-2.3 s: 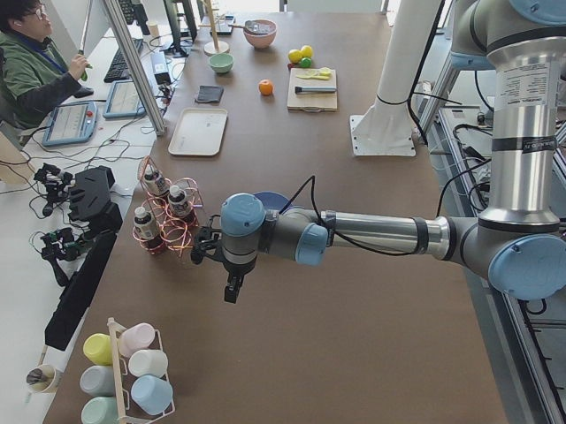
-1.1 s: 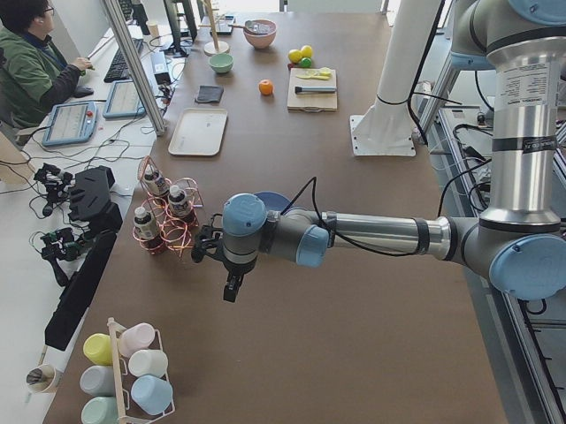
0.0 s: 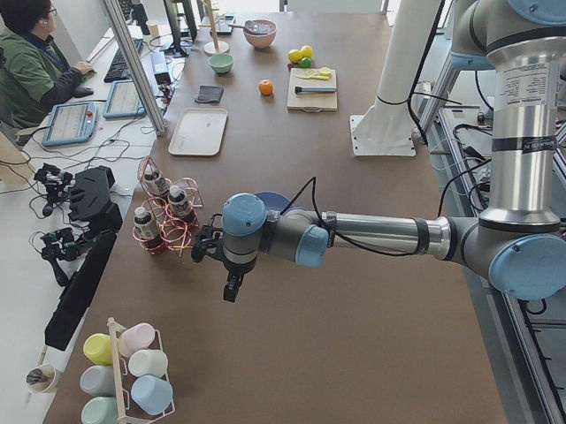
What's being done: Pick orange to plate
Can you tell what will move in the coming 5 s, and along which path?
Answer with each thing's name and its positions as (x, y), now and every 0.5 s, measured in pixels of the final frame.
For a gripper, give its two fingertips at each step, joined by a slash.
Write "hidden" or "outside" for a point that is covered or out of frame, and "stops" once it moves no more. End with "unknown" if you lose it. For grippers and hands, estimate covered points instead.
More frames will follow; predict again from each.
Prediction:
robot's left gripper: (232, 295)/(243, 265) (231, 293)/(242, 263) (231, 291)/(242, 262) (231, 290)/(242, 261) (230, 288)/(241, 259) (228, 285)/(240, 256) (225, 279)/(237, 251) (226, 279)/(238, 251) (226, 280)/(238, 252) (227, 274)/(236, 246) (239, 261)/(244, 234)
robot's right gripper: (287, 7)/(286, 0) (286, 6)/outside (286, 6)/outside (286, 6)/outside (285, 6)/outside (285, 6)/outside (284, 5)/outside (284, 5)/outside (284, 5)/outside (280, 5)/outside (272, 16)/(273, 10)

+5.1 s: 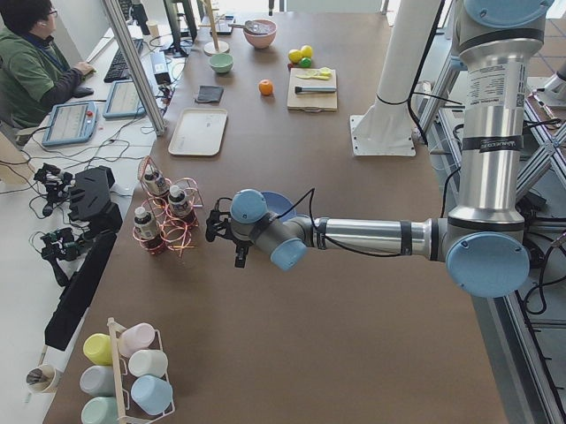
blue plate: (267, 212) (267, 212) (267, 211) (267, 211) (266, 203) (265, 185) (265, 157) (264, 128) (271, 127) (278, 127) (282, 127)
robot's left gripper: (241, 261)/(246, 234) (254, 254)/(258, 230) (258, 255)/(262, 233) (257, 245)/(259, 235) (260, 236)/(260, 235) (257, 207)/(257, 205) (256, 175)/(256, 174) (267, 148)/(266, 147) (281, 139)/(281, 138) (285, 144)/(285, 144) (278, 148)/(277, 137)
robot's right gripper: (271, 18)/(273, 12) (267, 26)/(270, 20) (267, 28)/(269, 22) (265, 28)/(268, 22) (265, 28)/(268, 22) (263, 31)/(265, 26) (257, 50)/(261, 43) (257, 66)/(261, 59) (255, 80)/(260, 72) (258, 85)/(262, 76) (259, 87)/(263, 79)

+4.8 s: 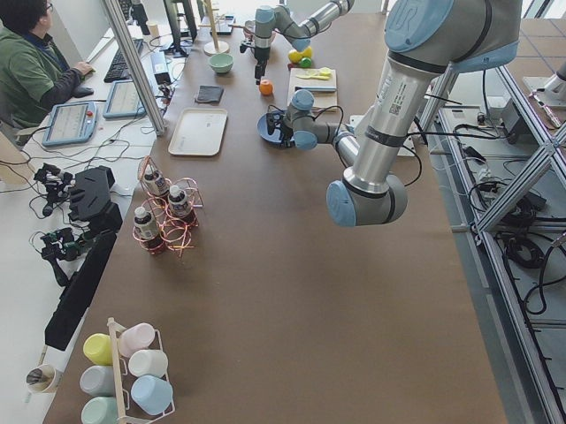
orange: (266, 87) (266, 87) (266, 87) (266, 87) (265, 85) (270, 93) (277, 103) (284, 113) (283, 121) stops
robot's left gripper: (281, 145)/(281, 143) (277, 150)/(274, 132) (276, 150)/(274, 131) (276, 149)/(274, 131) (270, 144)/(268, 125) (253, 155)/(258, 136) (234, 170)/(243, 153) (228, 186)/(237, 168) (222, 195)/(232, 177) stops
robot's right gripper: (258, 86)/(262, 78) (261, 88)/(265, 79) (262, 90)/(266, 81) (262, 93)/(266, 83) (262, 92)/(265, 84) (262, 92)/(265, 85) (271, 108)/(275, 100) (280, 118)/(283, 110) (281, 127)/(283, 118) stops

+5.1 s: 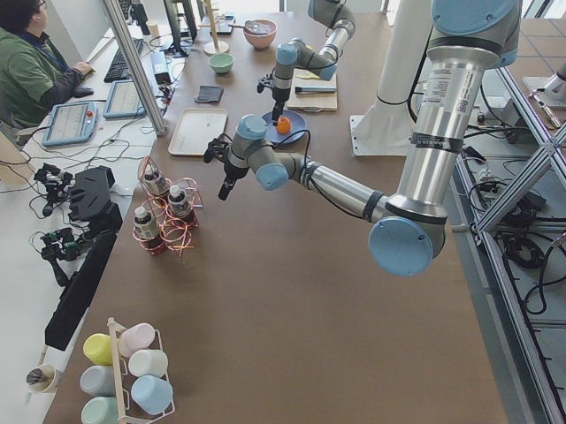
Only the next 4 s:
robot's left gripper: (222, 199)/(232, 181) (226, 219)/(237, 199) (209, 257)/(225, 235) (208, 291)/(226, 265) (231, 316)/(245, 286) (235, 320)/(248, 289) (233, 318)/(246, 288) (230, 315)/(244, 285) (228, 314)/(243, 284)
robot's right gripper: (275, 127)/(280, 116) (268, 99)/(273, 88) (268, 58)/(269, 48) (272, 20)/(272, 12) (283, 8)/(284, 1) stops

